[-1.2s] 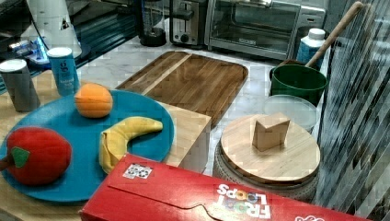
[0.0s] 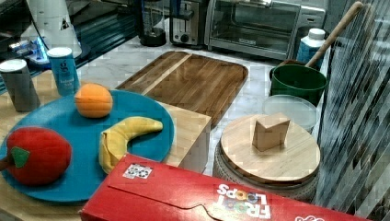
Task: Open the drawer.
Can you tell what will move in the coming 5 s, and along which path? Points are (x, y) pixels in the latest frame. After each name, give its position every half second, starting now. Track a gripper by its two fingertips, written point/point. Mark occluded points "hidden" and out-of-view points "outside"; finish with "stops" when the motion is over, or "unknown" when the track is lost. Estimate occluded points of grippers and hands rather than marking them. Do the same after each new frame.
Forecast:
black robot gripper: (155, 23)/(175, 16) (153, 43)/(173, 34) (146, 60)/(168, 50) (140, 72)/(163, 61) (152, 79)/(172, 69) (146, 90)/(167, 82) (140, 101)/(161, 95) (135, 105)/(157, 98) (141, 101)/(164, 95) (150, 95)/(172, 89) (159, 88)/(181, 84)

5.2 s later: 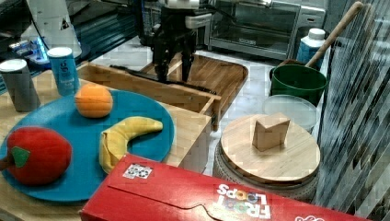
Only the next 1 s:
wooden drawer with black handle: (135, 107) (145, 100) (155, 92)
black robot gripper: (162, 85)/(185, 82) (171, 78)/(191, 75) (179, 71)/(197, 69)

